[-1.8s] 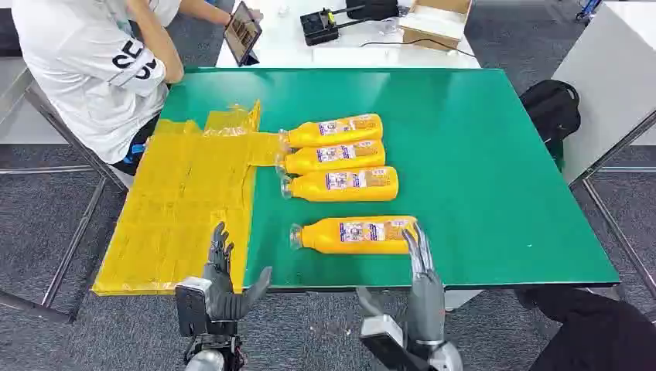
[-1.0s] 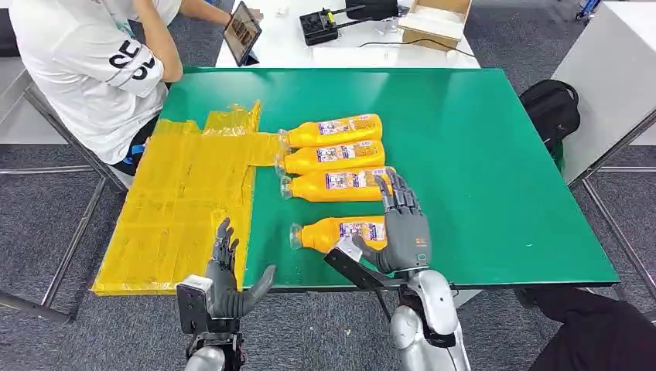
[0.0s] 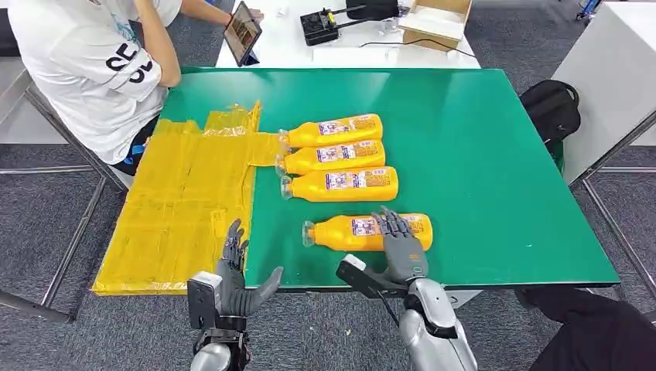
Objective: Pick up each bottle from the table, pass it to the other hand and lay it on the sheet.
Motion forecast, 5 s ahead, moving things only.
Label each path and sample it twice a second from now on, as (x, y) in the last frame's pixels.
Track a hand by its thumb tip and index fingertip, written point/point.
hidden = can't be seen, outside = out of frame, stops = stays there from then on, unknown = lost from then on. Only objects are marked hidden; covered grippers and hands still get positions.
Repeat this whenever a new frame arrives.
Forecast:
orange detergent bottle: (371, 233) (376, 229) (380, 223) (381, 222) (381, 222) (381, 222) (381, 222) (381, 222) (383, 222) (385, 224) (386, 230)
right robot hand: (356, 262)/(374, 213) (359, 255)/(378, 209) (363, 250)/(380, 203) (364, 249)/(381, 202) (364, 248)/(382, 201) (364, 247)/(382, 201) (364, 247)/(382, 201) (364, 247)/(382, 201) (365, 247)/(384, 201) stops
human hand (person in white shirt) on the left: outside outside outside (116, 3)/(125, 0) (119, 3)/(128, 0) (122, 3)/(130, 0) (138, 3)/(148, 1) (154, 2)/(166, 2) (164, 2)/(176, 3) outside outside

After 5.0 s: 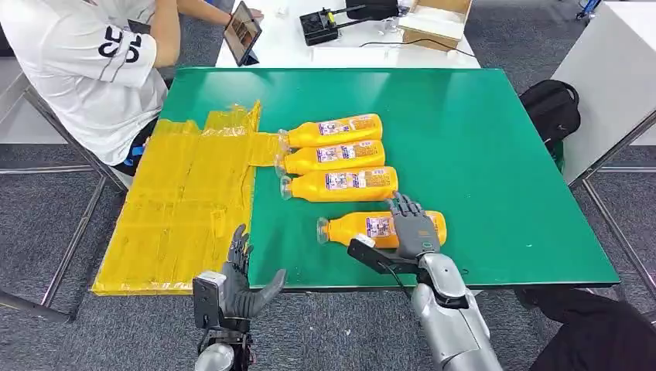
orange detergent bottle: (386, 230) (385, 225) (385, 226) (385, 223) (380, 223) (410, 201) (440, 178) (410, 187) (339, 216) (342, 221) (353, 217)
left robot hand: (283, 271)/(243, 225) (283, 271)/(243, 225) (287, 272)/(248, 225) (289, 272)/(250, 225) (289, 272)/(250, 225) (288, 270)/(250, 226) (287, 269)/(249, 226) (283, 259)/(248, 213) (264, 245)/(231, 187) (265, 246)/(234, 185) (278, 249)/(246, 188)
right robot hand: (368, 245)/(388, 199) (367, 242)/(388, 192) (391, 244)/(408, 197) (397, 241)/(416, 196) (401, 245)/(409, 206) (422, 234)/(453, 191) (443, 222)/(497, 175) (415, 231)/(469, 177) (353, 259)/(388, 206) (353, 261)/(387, 212) (358, 257)/(394, 215)

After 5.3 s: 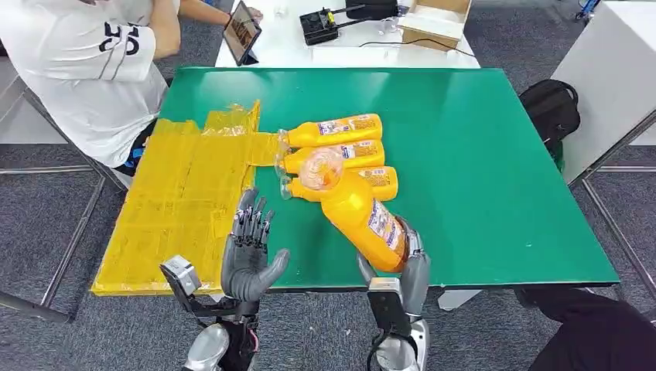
orange detergent bottle: (360, 214) (322, 229) (284, 244) (271, 248) (263, 249) (257, 248) (250, 245) (244, 241) (240, 240) (162, 198) (151, 195)
orange detergent bottle: (343, 184) (343, 184) (343, 184) (343, 184) (343, 184) (343, 184) (343, 184) (343, 184) (360, 202) (374, 238) (374, 238)
left robot hand: (285, 251)/(253, 190) (290, 252)/(257, 194) (294, 253)/(262, 198) (293, 251)/(264, 203) (290, 249)/(266, 209) (285, 247)/(261, 215) (280, 244)/(253, 211) (275, 240)/(246, 208) (272, 238)/(242, 207) (203, 197)/(134, 197) (179, 205)/(156, 161)
right robot hand: (361, 255)/(398, 217) (338, 268)/(365, 224) (315, 280)/(332, 231) (304, 286)/(317, 237) (295, 291)/(306, 242) (288, 292)/(301, 242) (286, 292)/(297, 240) (283, 292)/(294, 237) (284, 291)/(289, 236) (326, 271)/(325, 206) (364, 263)/(386, 185)
human hand (person in white shirt) on the left: outside outside outside outside outside outside outside (302, 123)/(297, 136) (341, 195)/(336, 213) (350, 221)/(338, 251) (232, 12)/(226, 2)
human hand (person in black): outside outside outside outside outside outside outside (602, 363)/(593, 369) (573, 343)/(566, 354) (569, 340)/(561, 352) (543, 329)/(536, 343)

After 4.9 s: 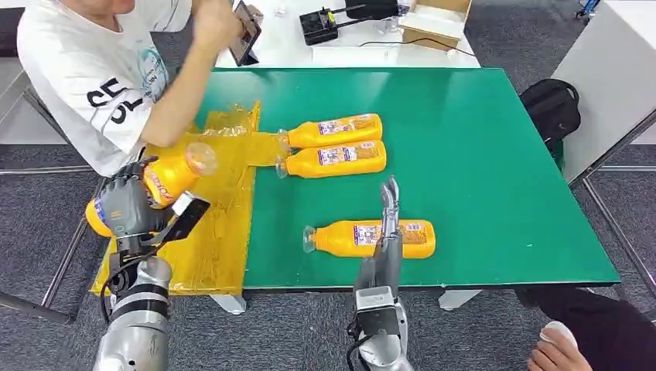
orange detergent bottle: (149, 193) (160, 203) (177, 218) (184, 216) (190, 214) (190, 214) (190, 214) (190, 213) (191, 217) (197, 122) (204, 117)
orange detergent bottle: (374, 238) (374, 238) (374, 238) (374, 238) (374, 238) (374, 238) (374, 238) (374, 238) (374, 238) (378, 229) (393, 213)
left robot hand: (176, 203)/(153, 159) (189, 211)/(167, 171) (198, 230)/(188, 192) (206, 221)/(193, 184) (214, 211)/(199, 177) (211, 194)/(190, 169) (181, 178)/(125, 165) (174, 188)/(90, 166) (194, 203)/(114, 175) (206, 203)/(129, 174) (233, 201)/(164, 167)
right robot hand: (364, 261)/(385, 185) (364, 269)/(388, 182) (362, 269)/(385, 181) (356, 265)/(375, 183) (351, 261)/(364, 185) (342, 262)/(355, 188) (327, 259)/(350, 190) (348, 242)/(370, 181) (373, 244)/(382, 199) (387, 241)/(388, 193) (409, 235)/(411, 186)
human hand (person in white shirt) on the left: (232, 12)/(226, 2) outside (141, 58)/(150, 65) (161, 58)/(169, 65) (180, 58)/(188, 65) (177, 53)/(187, 61) (167, 48)/(181, 56) (144, 53)/(160, 56) (167, 208)/(160, 230) (171, 110)/(169, 122) (157, 58)/(166, 64)
human hand (person in white shirt) on the right: (249, 19)/(261, 14) (248, 19)/(259, 14) (191, 55)/(199, 60) outside outside outside (149, 41)/(163, 35) (133, 49)/(154, 49) (133, 48)/(147, 50) (138, 52)/(150, 53) (141, 48)/(158, 55)
human hand (person in black): (545, 329)/(538, 342) (536, 330)/(529, 343) (532, 332)/(527, 344) (568, 334)/(549, 332) (603, 336)/(570, 320) (647, 352)/(609, 335) outside outside outside outside outside

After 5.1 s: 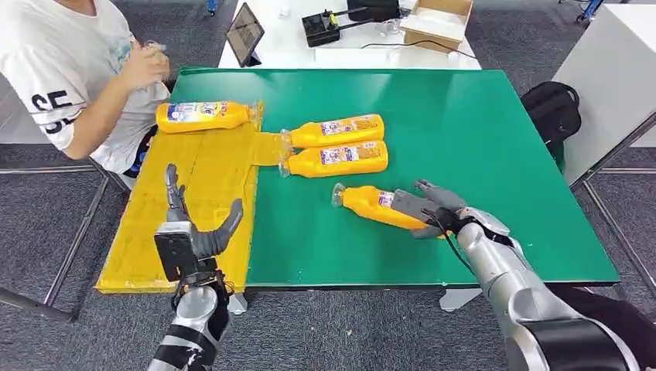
orange detergent bottle: (396, 210) (397, 208) (394, 197) (371, 165) (371, 169) (365, 181) (343, 197) (311, 220) (292, 232) (282, 236) (273, 240)
left robot hand: (238, 201)/(171, 165) (242, 200)/(177, 164) (249, 203)/(187, 167) (253, 210)/(193, 174) (282, 221)/(232, 175) (301, 231)/(260, 175) (308, 239)/(273, 178) (317, 251)/(288, 182) (316, 254)/(292, 190) (311, 251)/(288, 200) (305, 249)/(284, 210)
right robot hand: (413, 234)/(415, 184) (417, 234)/(418, 186) (412, 225)/(412, 185) (381, 205)/(404, 161) (375, 216)/(414, 171) (368, 227)/(407, 183) (349, 244)/(381, 195) (322, 269)/(344, 213) (305, 280)/(321, 221) (295, 283)/(309, 222) (285, 286)/(296, 222)
human hand (person in white shirt) on the left: (155, 47)/(165, 52) (156, 42)/(166, 51) (132, 33)/(145, 26) (134, 34)/(151, 28) (141, 31)/(158, 27) (145, 38)/(159, 36) (138, 41)/(150, 41) (129, 40)/(143, 40) (122, 35)/(136, 33) (115, 27)/(128, 22) (109, 19)/(121, 11)
human hand (person in white shirt) on the right: (141, 47)/(160, 55) (148, 60)/(159, 66) (150, 57)/(159, 63) (151, 57)/(160, 63) (140, 24)/(154, 25) outside outside outside outside outside (133, 12)/(144, 9)

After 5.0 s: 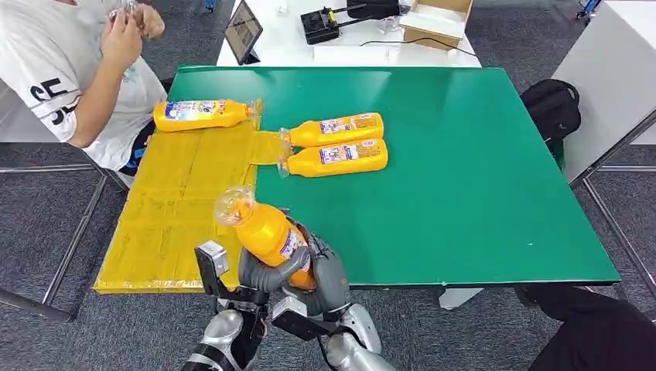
orange detergent bottle: (273, 240) (259, 219) (216, 179) (181, 182) (191, 208) (196, 214) stops
orange detergent bottle: (336, 159) (336, 159) (336, 159) (336, 159) (336, 159) (336, 159) (347, 185) (361, 218) (368, 231) stops
left robot hand: (305, 249)/(284, 210) (293, 227)/(252, 202) (244, 188)/(199, 162) (206, 196)/(181, 155) (210, 224)/(202, 183) (214, 230)/(212, 190) (218, 220)/(211, 185) (222, 206)/(209, 178) (206, 189)/(179, 166) (178, 168)/(130, 150) (196, 184)/(134, 160)
right robot hand: (285, 286)/(296, 222) (265, 287)/(290, 215) (288, 272)/(296, 199) (330, 265)/(346, 181) (343, 263)/(370, 175) (311, 253)/(367, 176) (297, 250)/(358, 179) (290, 250)/(348, 181) (286, 253)/(339, 185) (284, 258)/(331, 190) (320, 251)/(348, 187)
human hand (person in white shirt) on the left: (109, 19)/(121, 11) (126, 26)/(140, 29) (146, 38)/(161, 47) (146, 38)/(160, 45) (134, 52)/(147, 57) (190, 65)/(199, 74) (244, 123)/(248, 139) (293, 193)/(294, 215) (254, 148)/(257, 163) (156, 26)/(167, 27) (129, 4)/(145, 2)
human hand (person in white shirt) on the right: (133, 12)/(144, 9) (137, 36)/(150, 37) (145, 47)/(160, 51) (145, 50)/(158, 54) (138, 49)/(149, 53) (140, 48)/(153, 48) (150, 48)/(163, 48) (160, 48)/(173, 49) (159, 45)/(170, 48) (151, 41)/(159, 46) (141, 37)/(149, 39)
human hand (person in black): outside (652, 364)/(645, 369) (576, 338)/(568, 350) (535, 332)/(529, 345) (522, 335)/(518, 347) (548, 342)/(522, 336) (581, 350)/(548, 331) (615, 358)/(581, 328) outside outside outside

